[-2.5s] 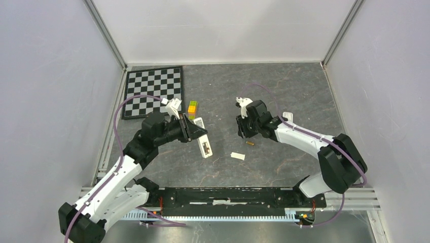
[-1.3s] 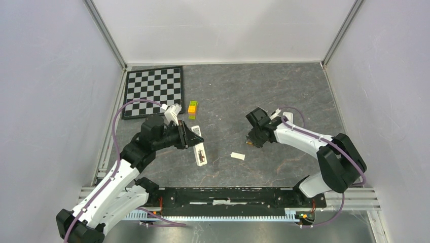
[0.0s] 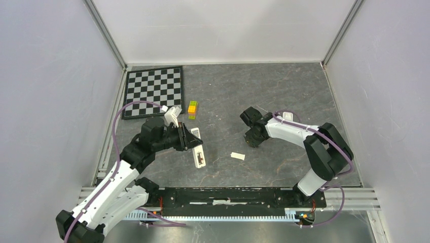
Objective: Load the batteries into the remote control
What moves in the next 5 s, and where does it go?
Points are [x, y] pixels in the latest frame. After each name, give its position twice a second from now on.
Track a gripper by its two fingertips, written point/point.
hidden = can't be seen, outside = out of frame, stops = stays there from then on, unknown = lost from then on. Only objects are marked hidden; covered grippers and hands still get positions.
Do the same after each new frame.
white remote control with open battery compartment: [198, 148] [198, 148] [198, 148] [198, 149] [198, 149] [198, 149] [198, 149] [198, 149] [201, 145] [204, 140] [208, 138]
robot's left gripper: [200, 141]/[202, 141] [200, 141]/[202, 141] [200, 142]/[202, 142] [200, 142]/[202, 142] [200, 142]/[202, 142] [199, 142]/[201, 142] [199, 142]/[201, 142] [199, 142]/[201, 142] [203, 140]/[205, 140] [205, 132]/[207, 132] [209, 133]/[211, 132]
robot's right gripper: [249, 141]/[251, 144] [250, 139]/[254, 144] [250, 139]/[256, 147] [252, 136]/[258, 146] [247, 135]/[253, 145] [250, 136]/[255, 144] [254, 136]/[256, 141] [255, 137]/[255, 138] [253, 139]/[256, 138] [254, 140]/[259, 138] [255, 139]/[255, 139]

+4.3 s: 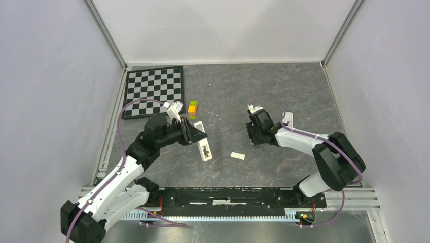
white remote control with open battery compartment: [203, 141] [207, 139] [213, 138] [218, 136] [220, 134] [220, 133] [221, 131] [221, 129] [221, 123] [220, 117] [220, 117]
black and gold battery: hidden hidden [239, 139] [231, 139] [225, 141] [225, 139] [225, 138] [226, 136] [226, 129] [226, 122] [226, 122]
robot's left gripper: [205, 134]/[206, 134] [207, 132]/[209, 131] [214, 134]/[216, 133] [219, 131]/[221, 130] [221, 130]/[222, 128] [222, 129]/[223, 128] [222, 129]/[223, 128] [223, 123]/[224, 122] [223, 114]/[223, 112] stops
robot's right gripper: [253, 141]/[260, 139] [256, 138]/[256, 138] [244, 141]/[244, 141] [231, 141]/[231, 141] [227, 142]/[227, 142] [226, 142]/[228, 141] [223, 142]/[229, 139] [225, 133]/[234, 131] [229, 125]/[236, 126] [230, 122]/[232, 124] [229, 123]/[230, 125]

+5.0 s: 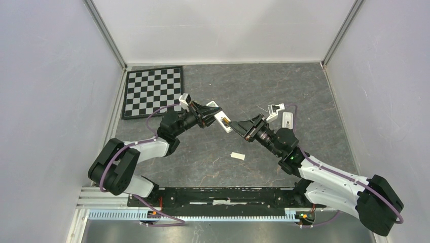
white remote control with open battery compartment: [220, 117] [218, 119] [219, 121] [216, 130] [217, 137] [212, 140] [200, 132] [193, 133] [203, 139] [217, 140] [219, 138]
black and gold battery: [226, 122] [224, 123] [224, 126] [220, 136] hidden hidden hidden hidden [215, 149] [219, 147] [223, 145]
robot's left gripper: [222, 111]/[222, 109] [221, 113]/[221, 111] [221, 115]/[221, 113] [214, 129]/[217, 128] [215, 138]/[218, 137] [212, 136]/[215, 136] [201, 126]/[204, 126] [185, 126]/[188, 126] [204, 133]/[206, 132] [220, 132]/[222, 131] [221, 132]/[223, 132]
robot's right gripper: [229, 123]/[230, 125] [228, 125]/[229, 126] [226, 126]/[232, 129] [221, 135]/[227, 134] [224, 150]/[229, 149] [223, 153]/[230, 152] [221, 151]/[226, 151] [223, 152]/[223, 152] [232, 149]/[233, 149] [224, 145]/[224, 144] [224, 145]/[225, 145]

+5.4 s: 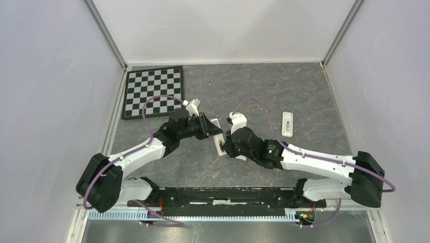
white remote control with open battery compartment: [218, 137] [217, 138] [217, 136] [218, 134] [219, 124] [218, 124] stops
black and gold battery: [222, 144] [221, 144] hidden hidden [224, 132] [223, 131] [223, 130] stops
robot's left gripper: [220, 132]/[222, 131] [218, 132]/[220, 131] [218, 132]/[220, 131] [220, 129]/[221, 128] [221, 119]/[222, 118] [220, 117]/[221, 116] stops
robot's right gripper: [224, 146]/[225, 145] [222, 145]/[223, 145] [221, 144]/[223, 144] [218, 140]/[229, 138] [222, 138]/[229, 140] [224, 132]/[227, 136] [225, 131]/[226, 134] [224, 131]/[225, 133] [223, 130]/[225, 134] [222, 130]/[223, 132] [220, 130]/[221, 131]

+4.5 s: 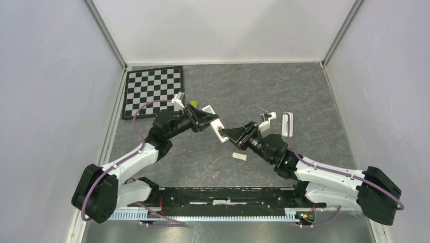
white remote control with open battery compartment: [216, 124] [214, 124] [214, 129] [212, 134] [208, 137] [207, 135] [209, 136] [219, 138] [226, 141] stops
black and gold battery: [221, 131] [220, 130] [218, 136] [216, 142] [213, 144] hidden hidden hidden hidden hidden hidden
robot's left gripper: [218, 118]/[219, 117] [217, 118]/[217, 117] [217, 124]/[218, 123] [213, 128]/[214, 127] [209, 131]/[211, 130] [209, 130]/[210, 129] [203, 131]/[210, 126] [192, 140]/[203, 131] [190, 142]/[201, 133] stops
robot's right gripper: [222, 130]/[223, 132] [220, 130]/[221, 131] [225, 129]/[233, 129] [226, 135]/[239, 126] [213, 157]/[222, 145] [209, 146]/[213, 141] [212, 144]/[215, 140] [225, 145]/[228, 139] [233, 148]/[234, 142] [233, 148]/[236, 135] [243, 159]/[246, 146]

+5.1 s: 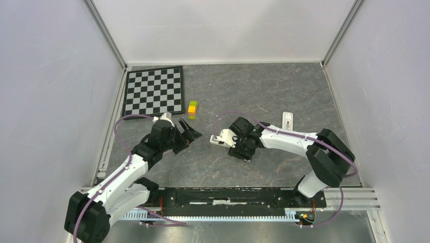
small white battery cover: [239, 156] [239, 156] [238, 157] [236, 157] [234, 156] [233, 156] [231, 150] [230, 141] [230, 137] [230, 133] [230, 132]
robot's left gripper: [189, 144]/[201, 135] [189, 144]/[200, 135] [196, 149]/[205, 142] [208, 157]/[217, 151] [218, 157]/[226, 151] [229, 155]/[231, 153] [232, 152]/[232, 152] [230, 140]/[230, 140] [228, 133]/[228, 133] stops
robot's right gripper: [244, 160]/[247, 149] [245, 158]/[246, 154] [244, 158]/[245, 155] [241, 159]/[242, 155] [238, 158]/[238, 155] [235, 157]/[236, 154] [233, 158]/[237, 144] [232, 147]/[242, 144] [233, 134]/[236, 135] [232, 132]/[233, 132] [230, 131]/[230, 131]

